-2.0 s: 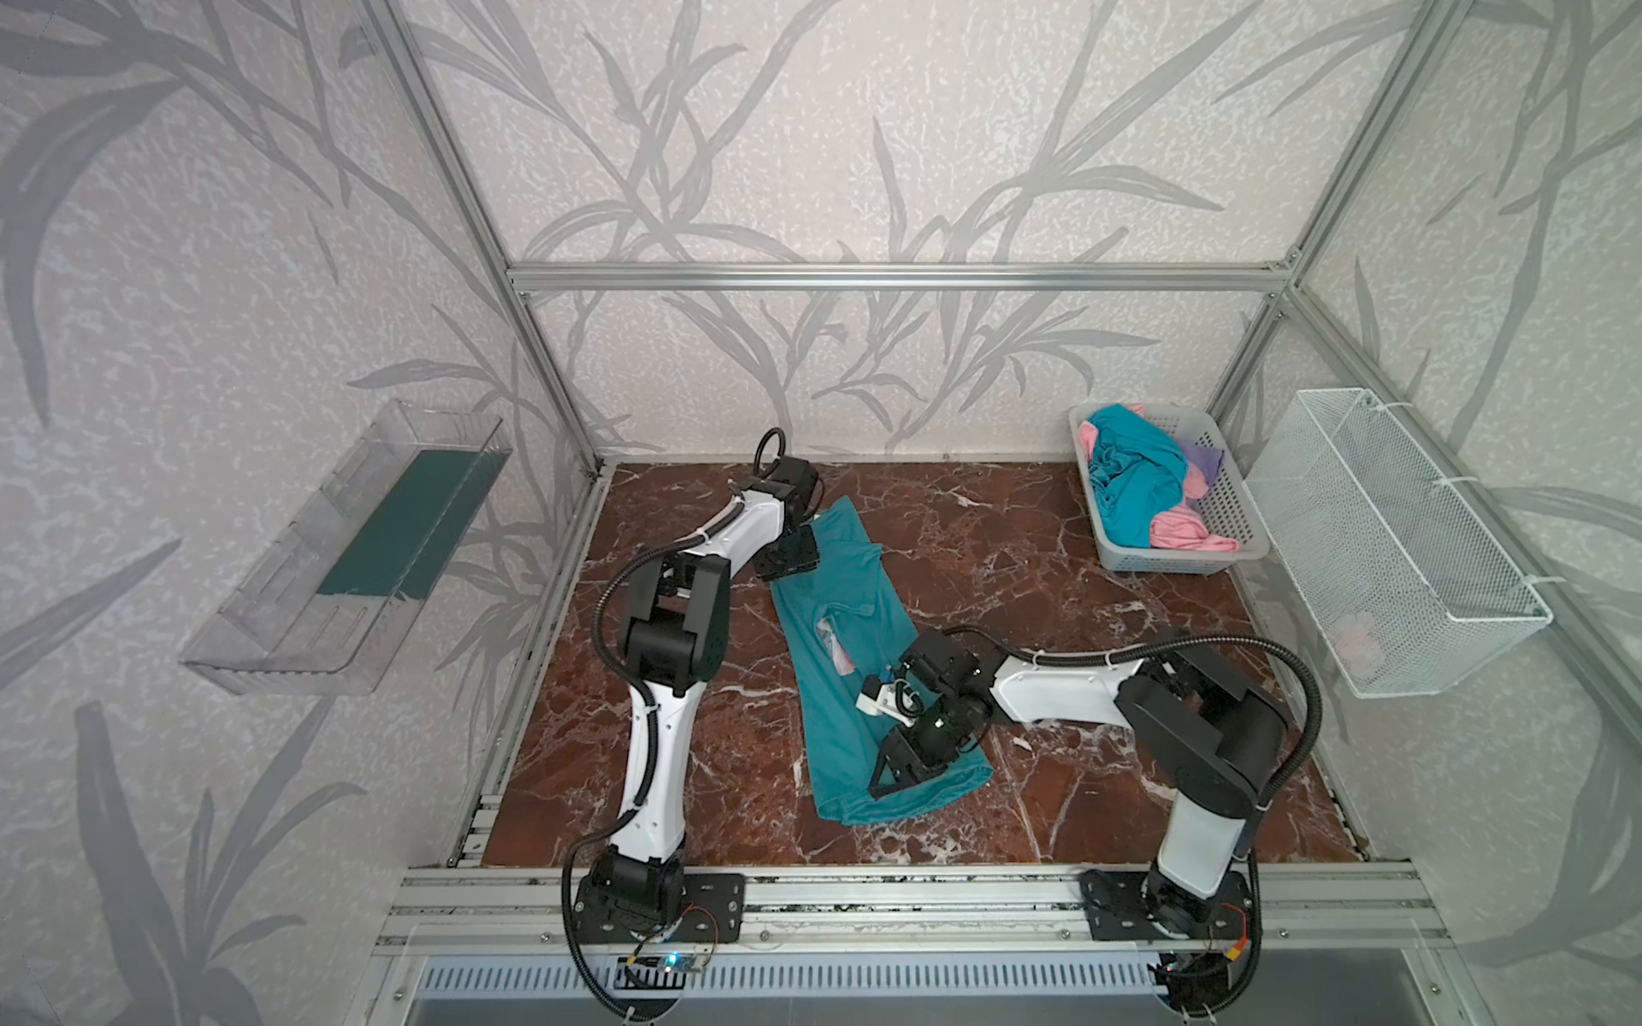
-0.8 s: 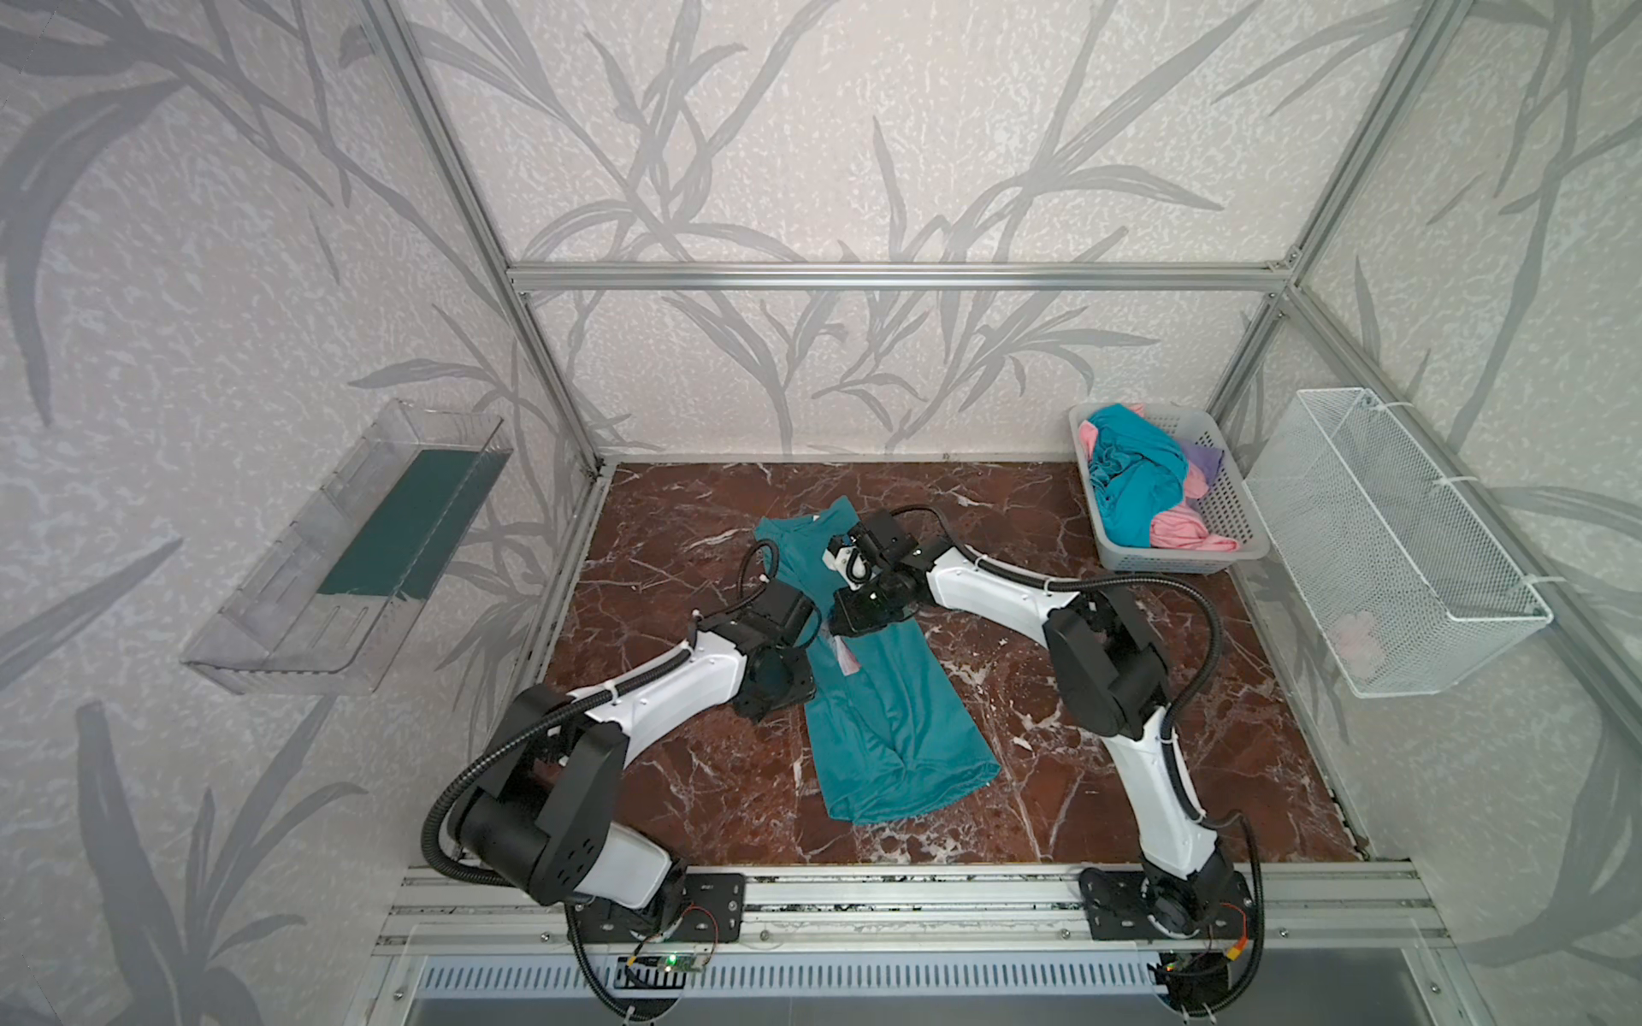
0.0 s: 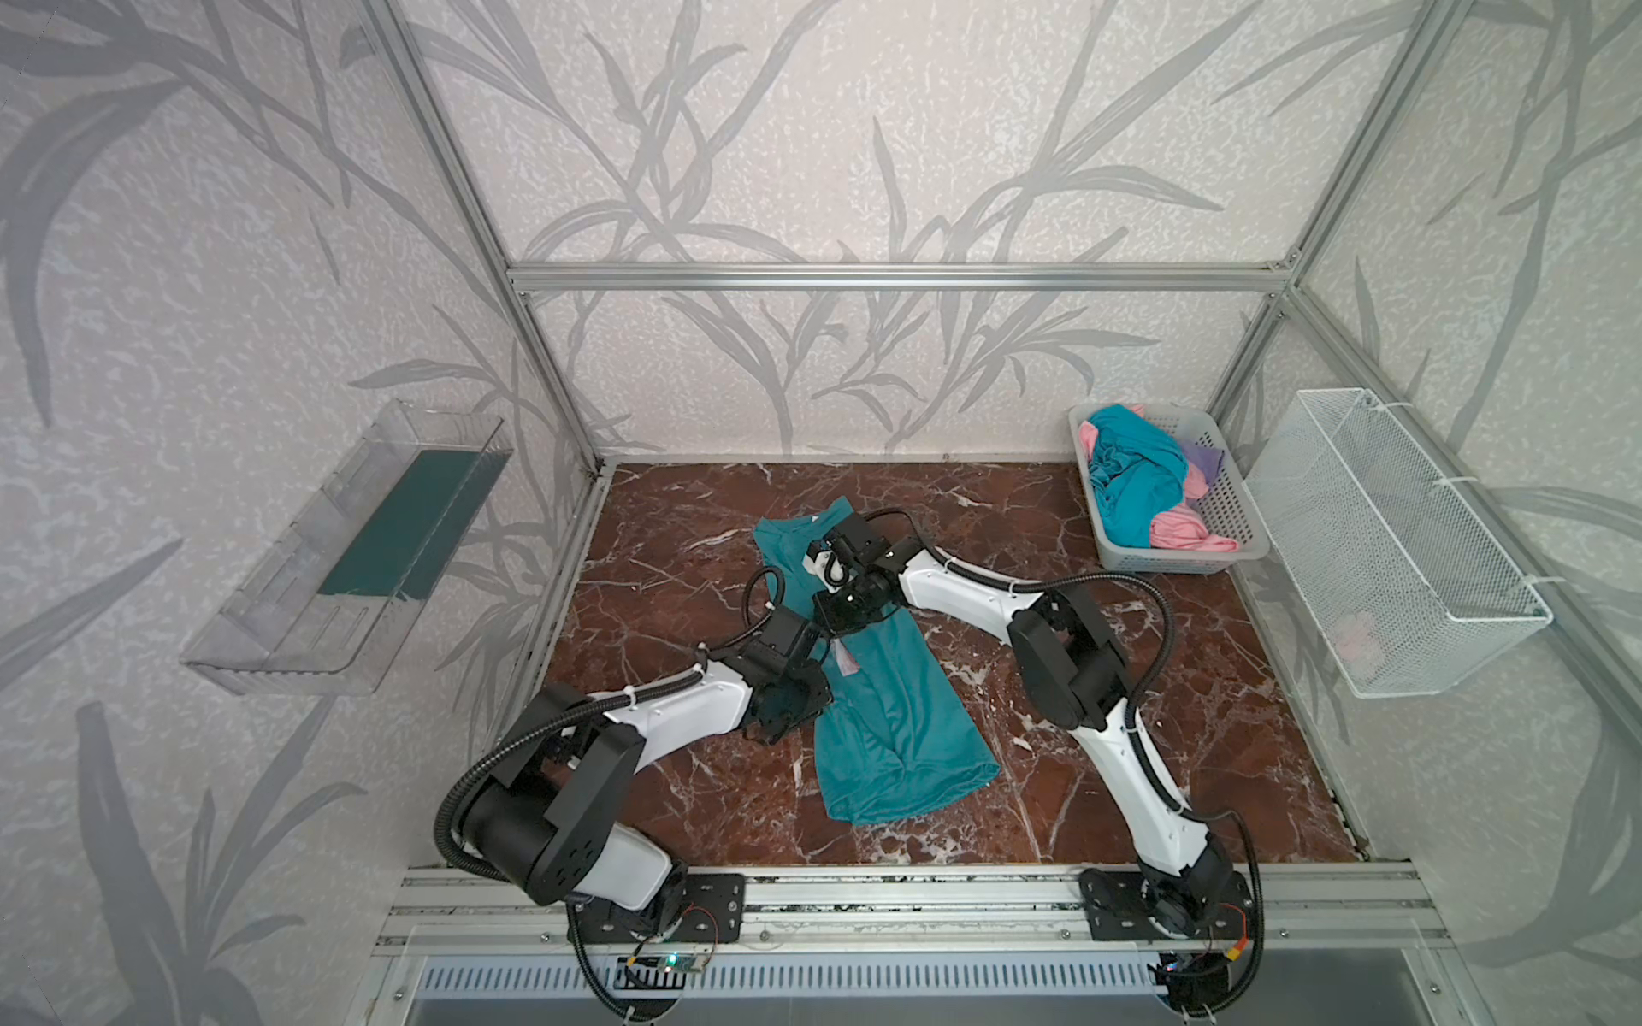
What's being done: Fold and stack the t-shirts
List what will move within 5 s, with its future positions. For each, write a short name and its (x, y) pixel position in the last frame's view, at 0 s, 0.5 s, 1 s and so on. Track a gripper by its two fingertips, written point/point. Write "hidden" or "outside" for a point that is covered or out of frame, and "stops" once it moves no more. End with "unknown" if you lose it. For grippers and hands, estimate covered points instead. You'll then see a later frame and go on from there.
teal t-shirt: (872, 672) (872, 672) (874, 667) (877, 664) (880, 643) (878, 635) (877, 634) (879, 634) (880, 631) (874, 594) (871, 572)
robot's left gripper: (817, 708)/(819, 707) (816, 715)/(816, 715) (806, 710)/(825, 699) (783, 612)/(800, 603) (820, 590)/(835, 583) (822, 579)/(846, 570) (775, 692)/(811, 678) (802, 736)/(841, 720) (842, 731)/(842, 731) (835, 659)/(835, 659) (834, 584)/(834, 584)
robot's right gripper: (812, 632)/(819, 630) (828, 618)/(830, 618) (839, 626)/(855, 623) (927, 652)/(930, 652) (963, 706)/(966, 705) (961, 731)/(972, 726) (937, 760)/(963, 750) (936, 759)/(968, 753) (955, 754)/(957, 753) (934, 657)/(935, 657) (927, 586)/(929, 586)

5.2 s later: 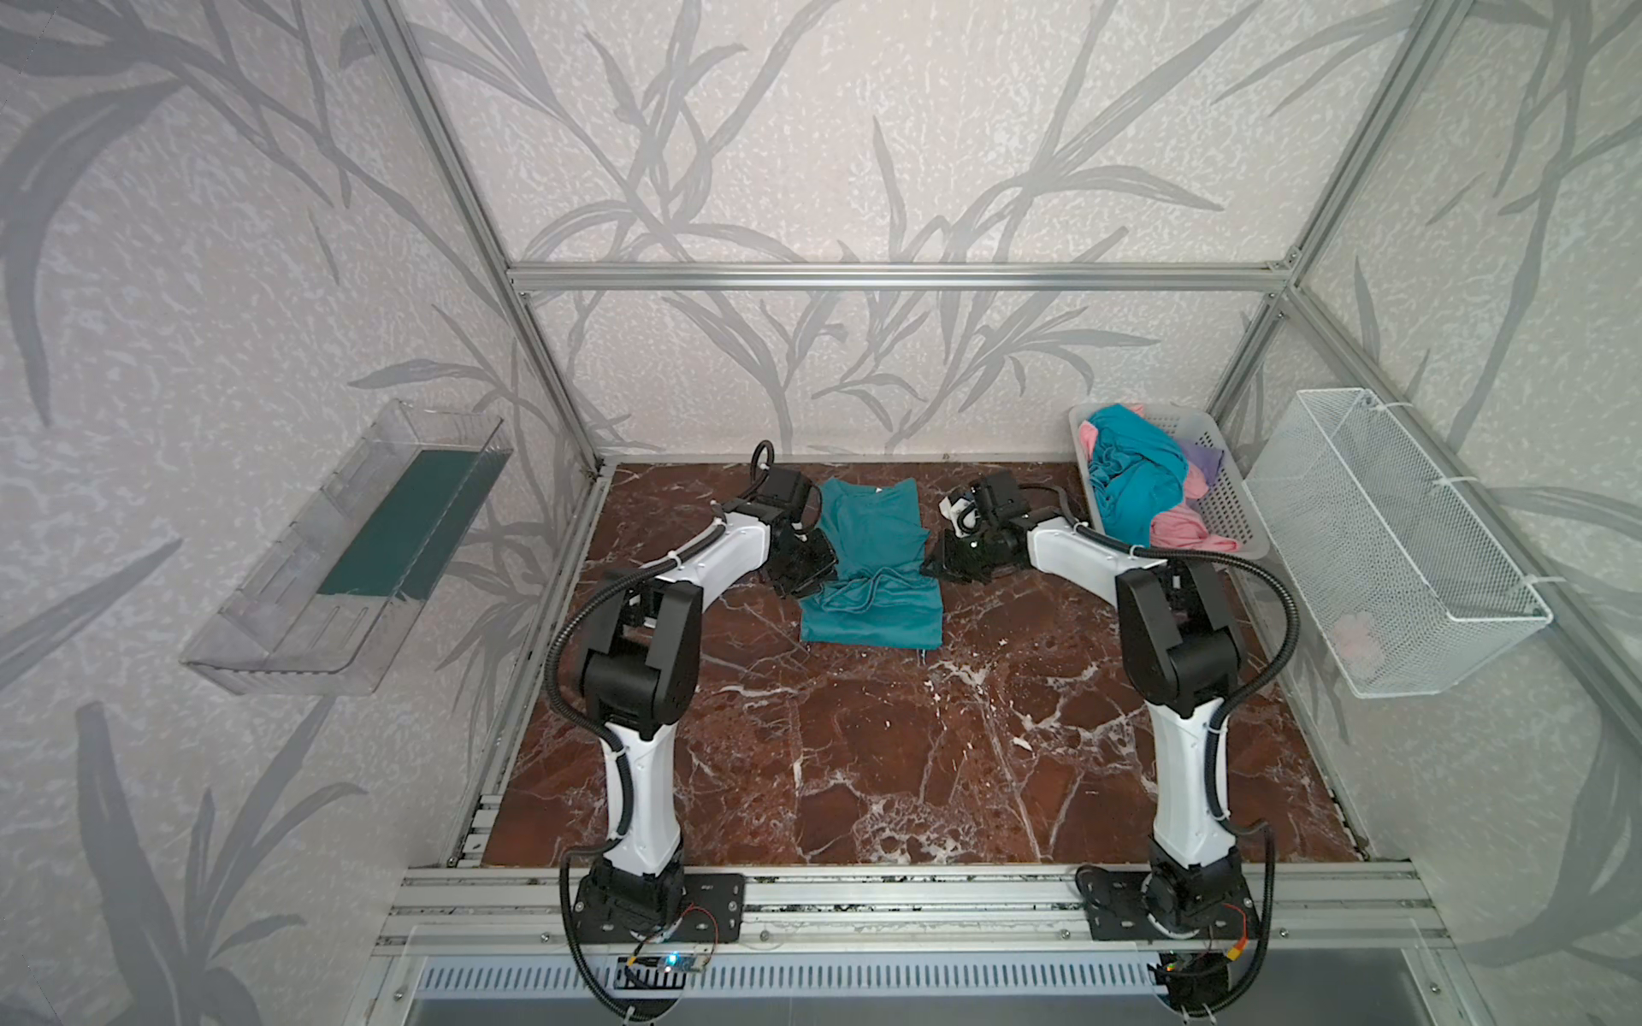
teal t-shirt: (870, 567) (870, 567) (870, 567) (870, 567) (870, 567) (862, 560) (852, 555) (886, 603) (893, 618) (897, 612) (908, 603)
robot's left gripper: (823, 585)/(836, 575) (817, 565)/(833, 555) (873, 634)/(889, 628) (840, 550)/(858, 544) (819, 567)/(829, 563) (850, 591)/(859, 586) (809, 556)/(818, 549) (879, 643)/(891, 636) (886, 600)/(902, 590) (852, 609)/(866, 600) (803, 617)/(821, 607)
robot's right gripper: (919, 570)/(924, 572) (920, 560)/(939, 566) (909, 596)/(910, 597) (896, 565)/(900, 566) (900, 563)/(906, 564) (868, 583)/(874, 584) (914, 551)/(919, 552) (951, 561)/(957, 562) (959, 613)/(966, 614) (908, 597)/(913, 597) (926, 577)/(934, 579)

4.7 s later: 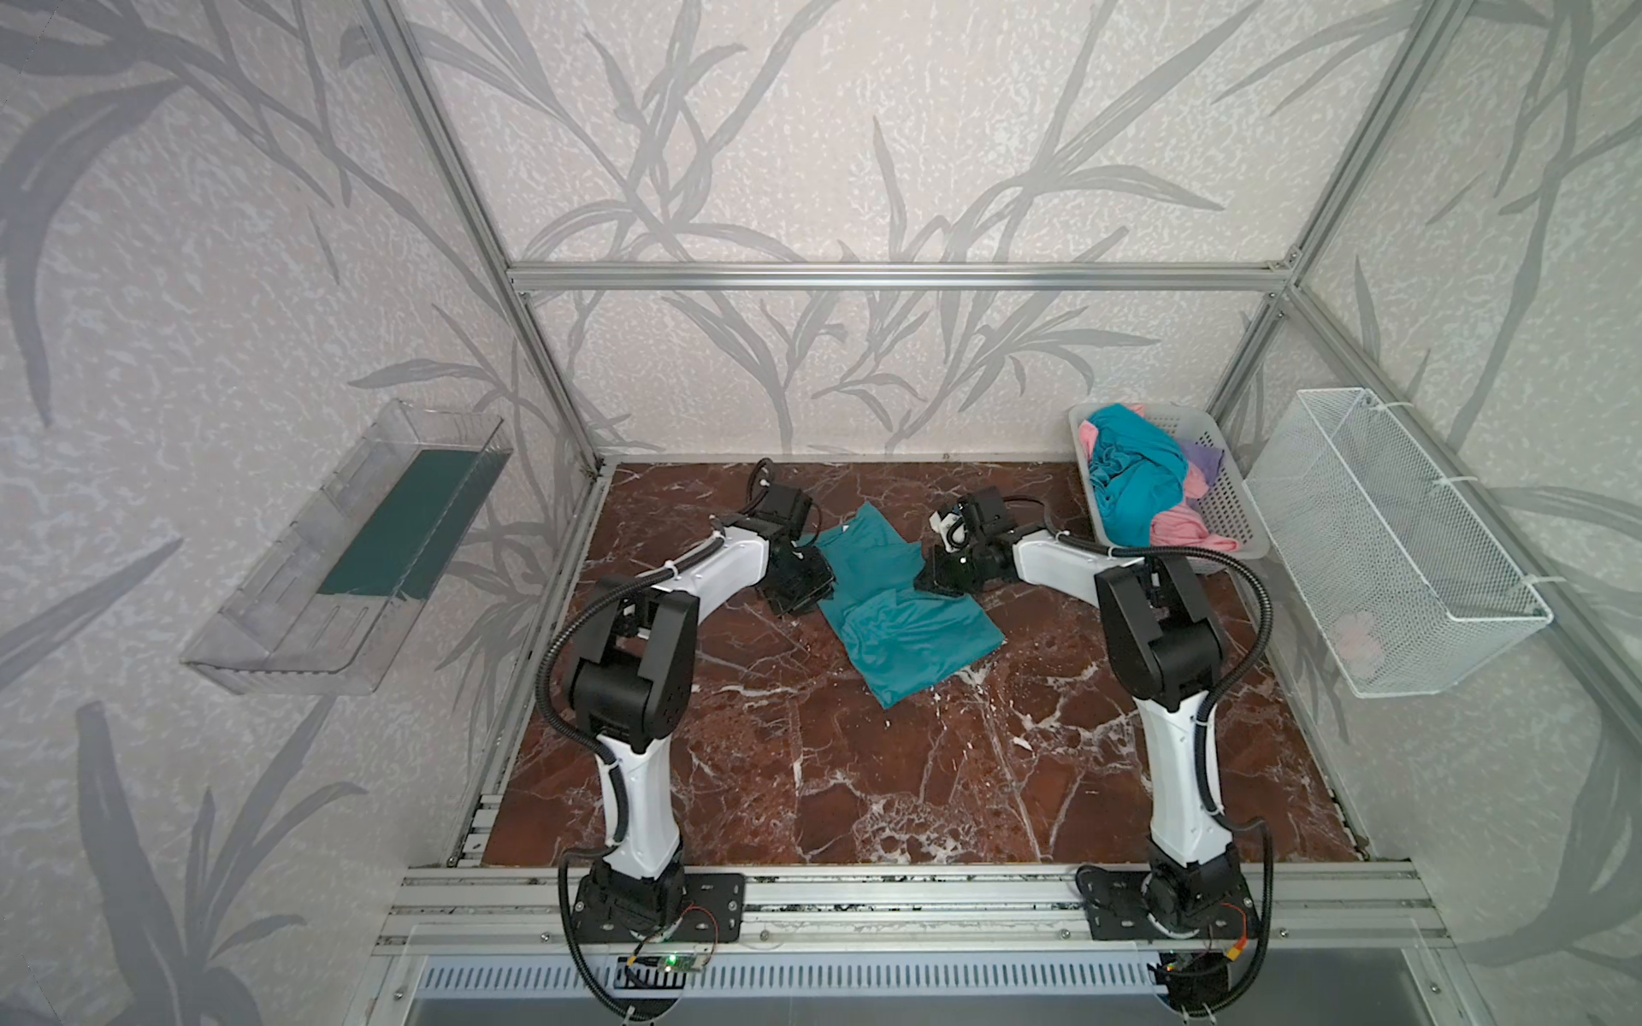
robot's left gripper: (820, 606)/(834, 597) (843, 598)/(857, 593) (860, 622)/(866, 619) (826, 606)/(831, 603) (793, 587)/(801, 583) (804, 649)/(815, 645) (844, 715)/(854, 709) stops
robot's right gripper: (915, 583)/(920, 585) (917, 584)/(925, 585) (915, 616)/(922, 616) (943, 605)/(952, 604) (911, 694)/(920, 691) (877, 635)/(888, 629) (893, 651)/(909, 637) (885, 640)/(901, 620) (886, 651)/(891, 645) (892, 603)/(896, 599) (896, 600)/(915, 586)

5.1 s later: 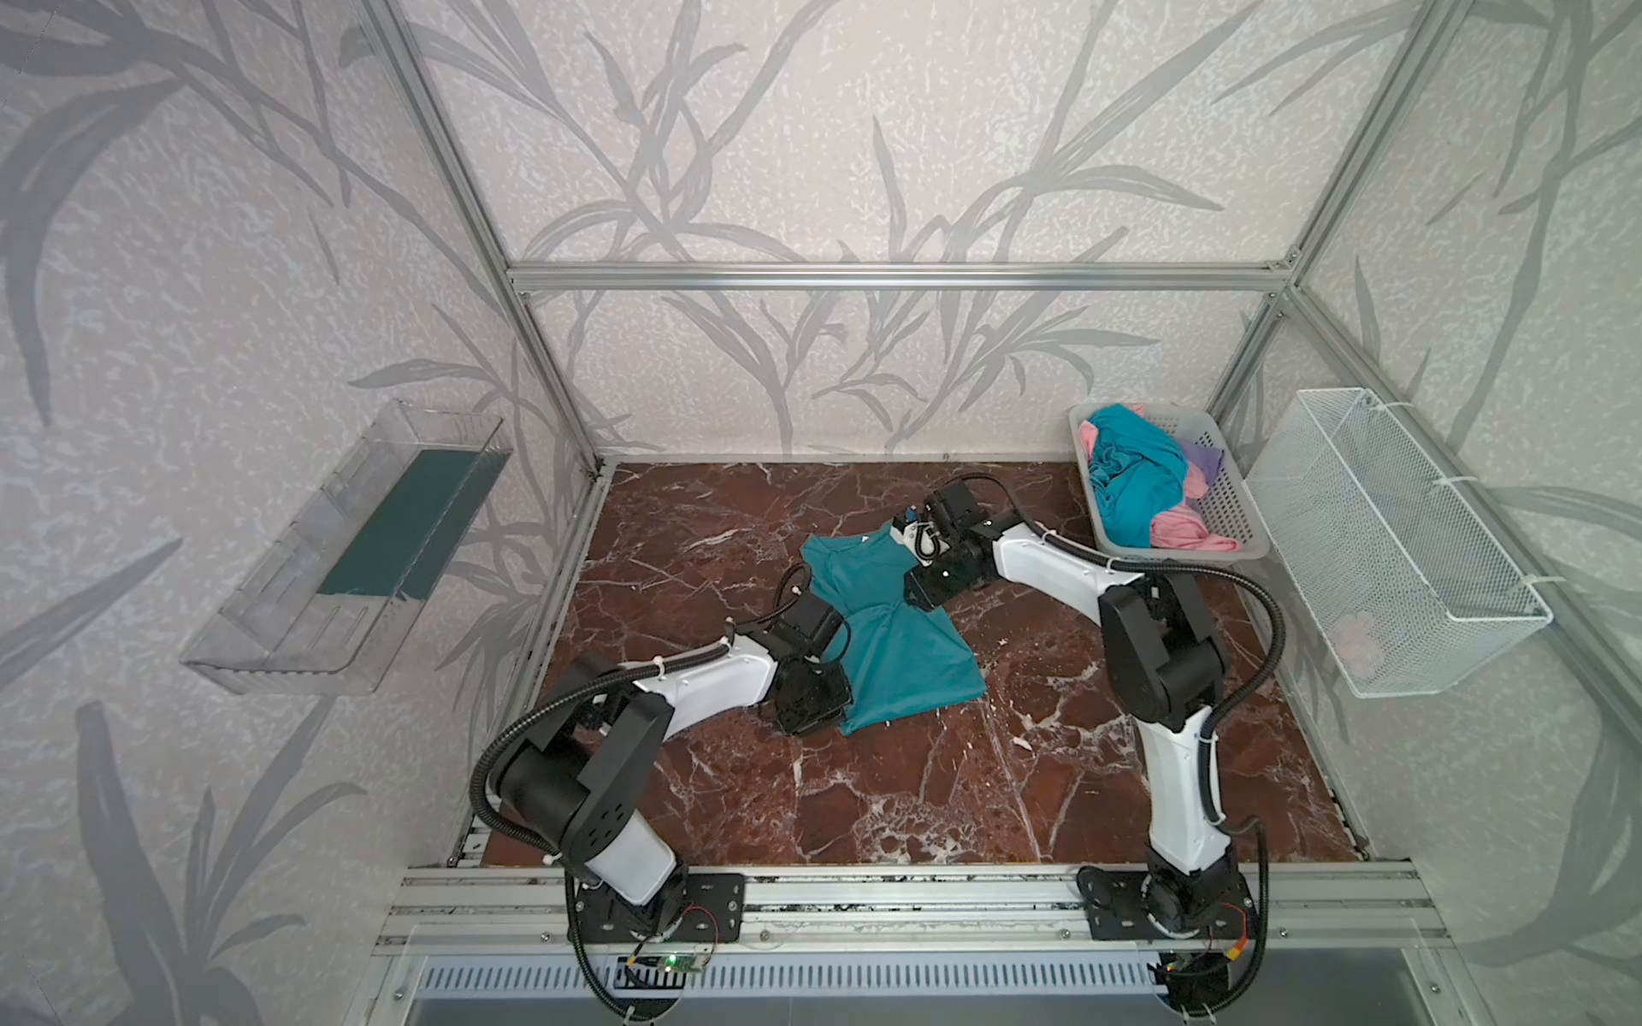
robot's left gripper: (838, 723)/(845, 719) (784, 721)/(793, 718) (874, 663)/(882, 660) (872, 702)/(879, 700) (875, 697)/(884, 694) (885, 642)/(894, 638) (857, 673)/(866, 669) (844, 662)/(860, 655) (817, 733)/(856, 717) (829, 727)/(862, 711) (813, 709)/(847, 697)
robot's right gripper: (907, 598)/(926, 586) (923, 614)/(943, 605) (931, 620)/(940, 617) (956, 607)/(958, 606) (951, 599)/(970, 596) (905, 617)/(906, 616) (895, 586)/(896, 586) (933, 581)/(939, 581) (959, 701)/(989, 698) (954, 682)/(989, 682) (948, 614)/(980, 614)

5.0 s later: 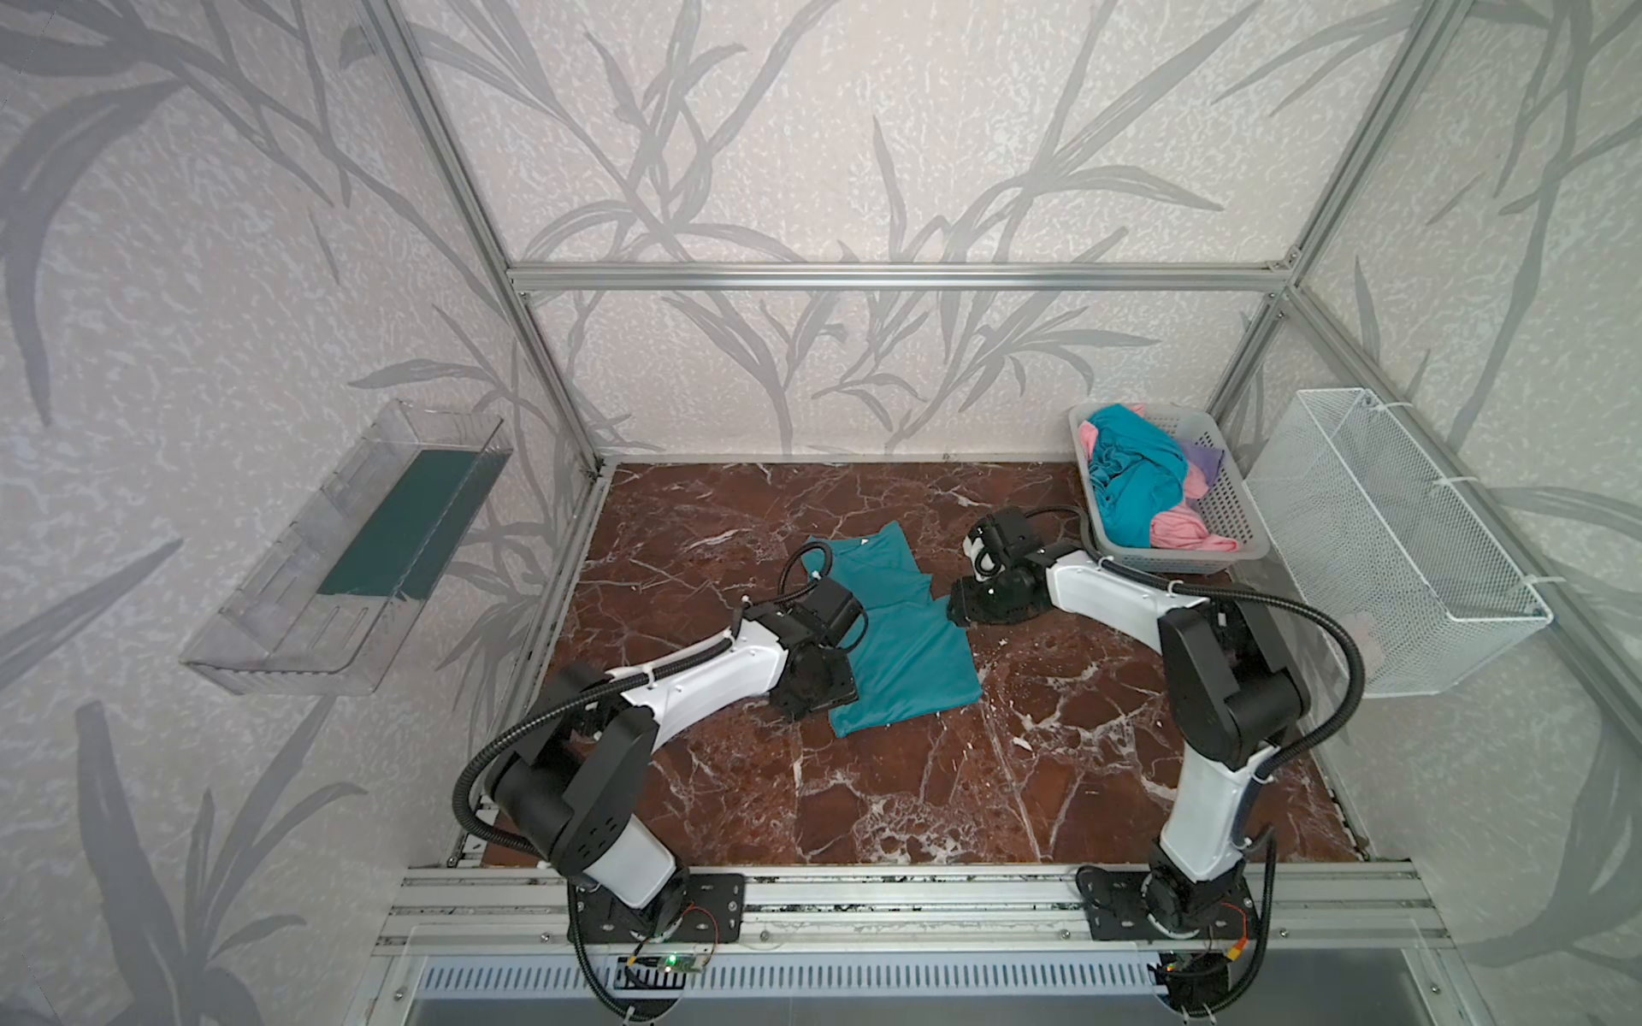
robot's right gripper: (948, 614)/(980, 614) (935, 613)/(968, 613) (930, 609)/(931, 609) (912, 601)/(912, 601) (935, 601)/(938, 601) (944, 585)/(974, 586) (918, 610)/(951, 603) (929, 603)/(934, 602) (920, 602)/(926, 602) (921, 593)/(926, 595) (921, 579)/(943, 585)

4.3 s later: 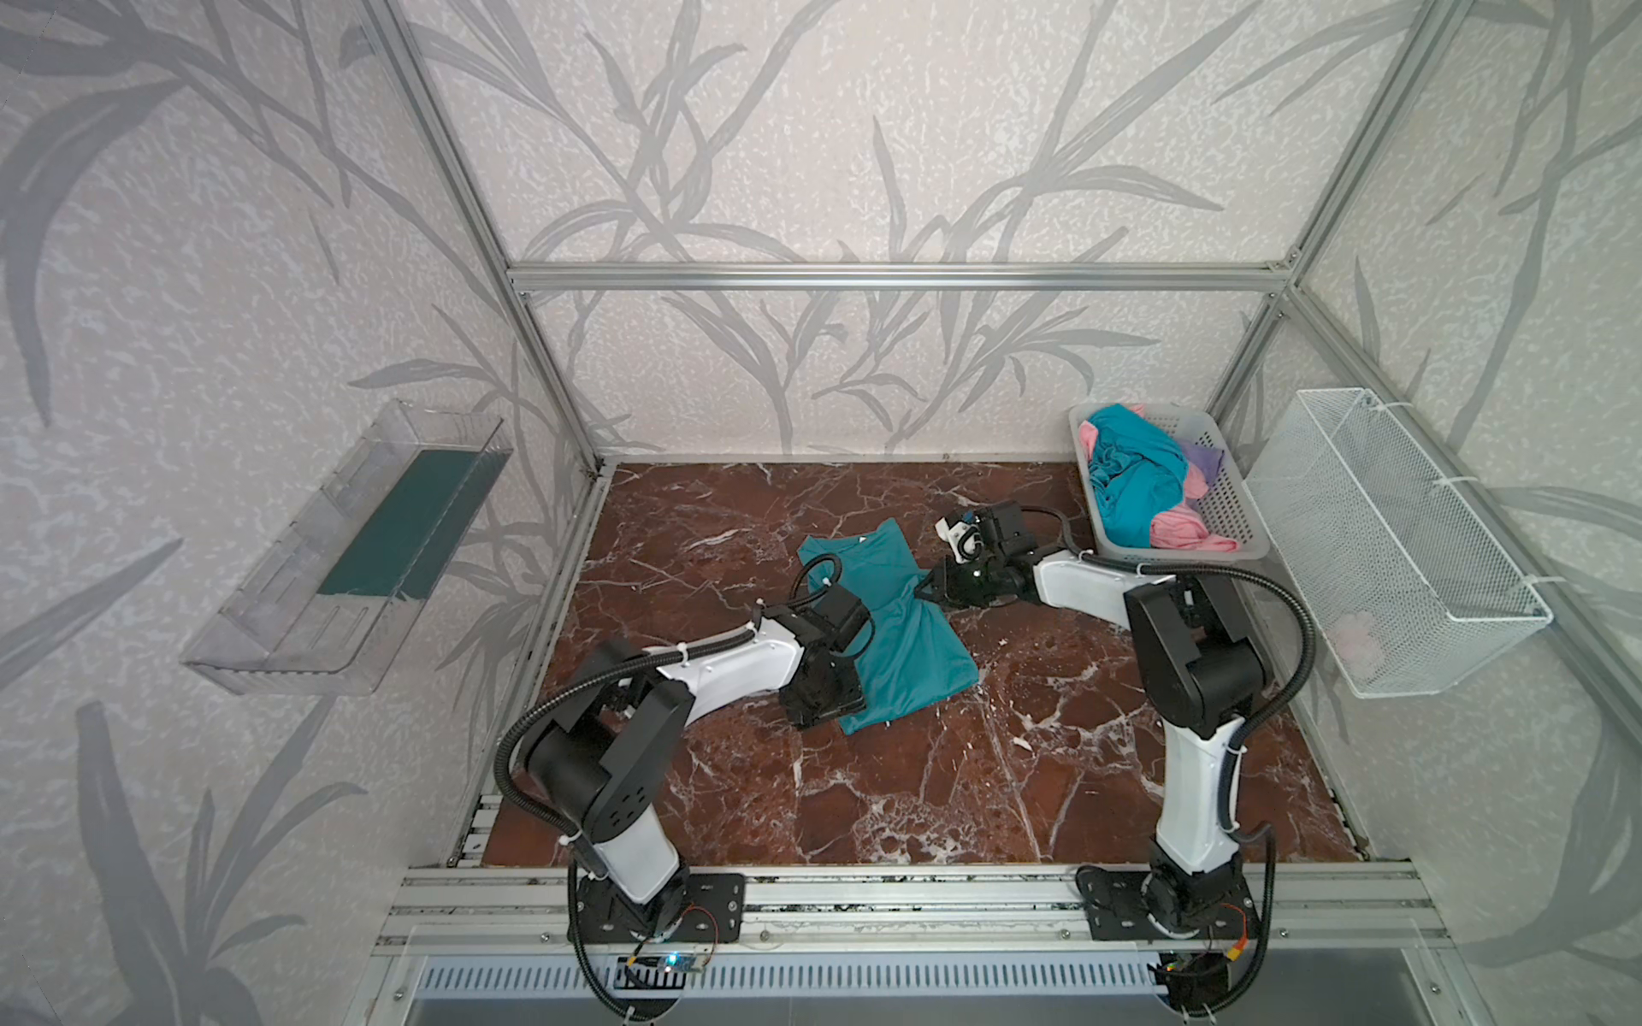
robot's left gripper: (824, 723)/(857, 711) (823, 722)/(856, 711) (865, 610)/(900, 602) (897, 606)/(929, 601) (889, 608)/(907, 606) (860, 575)/(861, 575) (827, 596)/(855, 592) (828, 628)/(855, 622) (844, 605)/(844, 605) (820, 618)/(844, 611) (838, 638)/(844, 636)
robot's right gripper: (916, 592)/(920, 593) (912, 580)/(931, 587) (946, 562)/(975, 565) (973, 620)/(974, 620) (961, 652)/(962, 652) (961, 651)/(962, 651) (961, 661)/(962, 661) (881, 683)/(883, 682) (876, 697)/(877, 696) stops

